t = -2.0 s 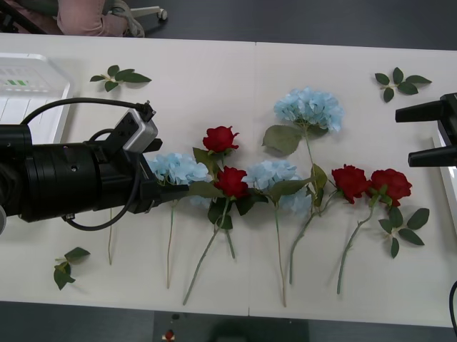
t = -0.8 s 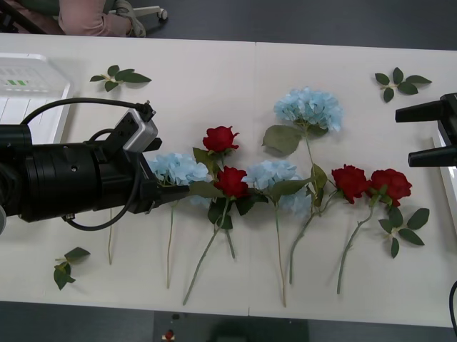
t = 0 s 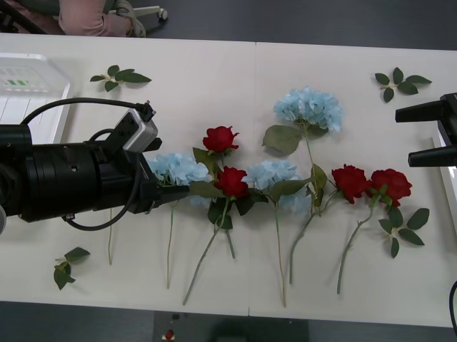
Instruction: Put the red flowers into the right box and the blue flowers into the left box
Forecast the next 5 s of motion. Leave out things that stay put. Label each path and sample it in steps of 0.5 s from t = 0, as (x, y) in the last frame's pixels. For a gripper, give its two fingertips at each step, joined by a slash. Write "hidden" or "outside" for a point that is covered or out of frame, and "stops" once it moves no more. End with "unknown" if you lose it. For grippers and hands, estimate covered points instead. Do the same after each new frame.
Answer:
left gripper: (161, 144)/(188, 190) (159, 132)/(188, 176) (56, 141)/(86, 153) (65, 166)/(96, 179) (77, 185)/(108, 197) (94, 181)/(127, 189) (105, 187)/(138, 195) (109, 188)/(138, 194) (114, 189)/(131, 192) (119, 188)/(123, 190) outside
right gripper: (396, 115)/(409, 160) (387, 135)/(401, 178) (394, 142)/(394, 174) (386, 165)/(381, 184) (381, 185)/(370, 193) (388, 194)/(366, 200) (386, 200)/(361, 205) (382, 202)/(359, 206) (379, 207)/(368, 209) (376, 209)/(371, 212) outside

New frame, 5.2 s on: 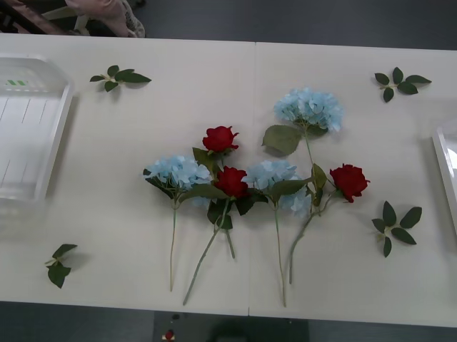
blue hydrangea: (181, 202) (181, 202) (181, 202) (181, 202) (181, 202) (181, 202) (182, 201) (180, 198) (167, 186) (124, 157) (9, 89)
left gripper: outside outside outside (40, 148)/(71, 161) (88, 172)/(120, 184) (149, 194)/(180, 203) (169, 195)/(190, 200) (177, 197)/(184, 199) (164, 187)/(170, 189) (153, 180)/(158, 182) outside
right gripper: outside outside outside outside outside (439, 157)/(418, 164) (395, 186)/(369, 194) (357, 196)/(329, 203) (345, 198)/(318, 203) (334, 200)/(311, 204) (326, 205)/(316, 207)

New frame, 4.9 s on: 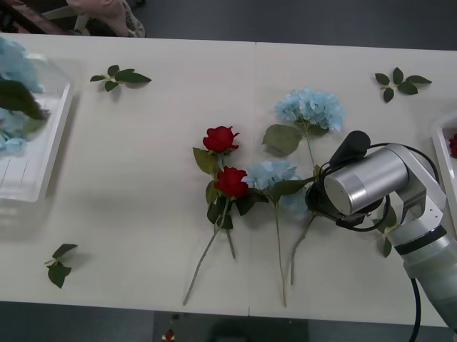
blue hydrangea: (9, 89) hidden hidden hidden (3, 162) stops
red rose: (331, 205) (337, 207) (343, 201) hidden hidden hidden hidden hidden hidden hidden hidden
left gripper: outside outside outside outside outside (106, 143)/(136, 150) (137, 145)/(167, 152) (180, 149)/(208, 156) (205, 155)/(230, 162) (214, 154)/(238, 158) (222, 154)/(231, 157)
right gripper: (327, 204)/(314, 207) (328, 203)/(323, 205) (335, 197)/(330, 199) outside outside outside outside outside outside (399, 121)/(373, 126) (349, 134)/(320, 139)

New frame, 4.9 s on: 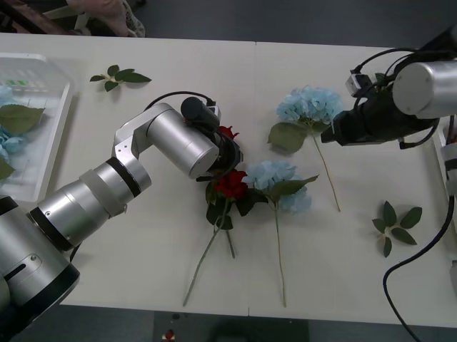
red rose: (218, 172) (206, 157) (195, 142) (179, 109) (216, 72) (283, 60) (307, 57) (332, 55) (342, 53) stops
left gripper: (224, 156)/(233, 159) (210, 141)/(218, 144) (197, 127)/(203, 129) (178, 93)/(183, 95) (213, 50)/(218, 53) (280, 32)/(285, 36) (305, 24)/(310, 28) (331, 16)/(335, 20) (341, 13)/(346, 16) (341, 13)/(346, 16) (325, 4)/(371, 0)
right gripper: (350, 133)/(321, 138) (341, 141)/(315, 145) (332, 149)/(308, 152) (327, 152)/(304, 156) (332, 145)/(307, 150) (340, 132)/(314, 138) (344, 119)/(322, 128) (348, 106)/(330, 117) (336, 105)/(317, 112) (320, 107)/(316, 110) (320, 107)/(316, 110)

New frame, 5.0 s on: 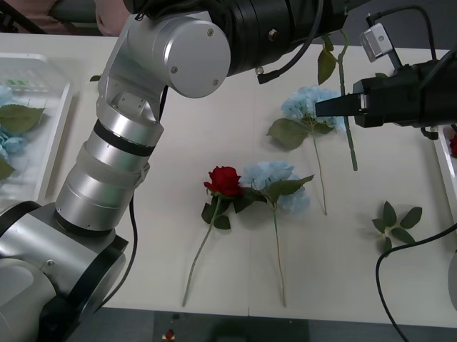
red rose: (215, 218) (215, 218) (215, 218) (215, 218) (215, 218) (216, 219) (218, 220) (201, 181) (213, 96) (296, 32) (334, 24)
left gripper: (325, 4)/(371, 0) (261, 70)/(304, 76) (197, 137)/(236, 153) (175, 192)/(210, 207) (189, 220)/(221, 231) (207, 222)/(233, 230) (213, 223)/(224, 226) (197, 182)/(202, 185) (212, 95)/(217, 99) (287, 18)/(292, 22) (322, 8)/(327, 12)
right gripper: (320, 107)/(316, 110) outside outside outside outside outside (403, 122)/(377, 128) (369, 125)/(342, 131) (340, 121)/(313, 127) (360, 105)/(331, 112) (383, 86)/(355, 92)

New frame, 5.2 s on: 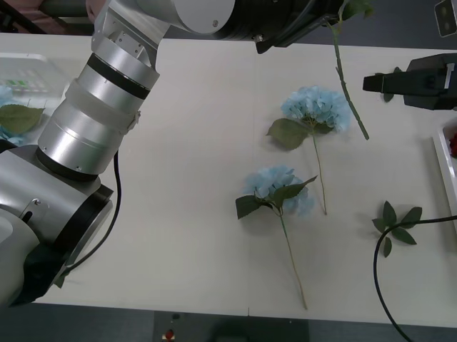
red rose: (339, 25) (334, 24) (334, 24) (345, 28) (357, 32) (366, 36) hidden hidden hidden hidden hidden
left gripper: (328, 12)/(333, 16) (324, 11)/(329, 14) (323, 10)/(328, 14) (319, 6)/(336, 10) (314, 3)/(344, 6) (299, 12)/(338, 19) (244, 69)/(277, 96) (218, 101)/(248, 143) (226, 99)/(253, 146) (223, 103)/(245, 152) (228, 107)/(248, 155)
right gripper: (389, 78)/(363, 84) (334, 78)/(325, 82) (335, 73)/(331, 76) (349, 78)/(345, 81) (363, 83)/(359, 85) (375, 86)/(371, 89) outside outside outside outside outside

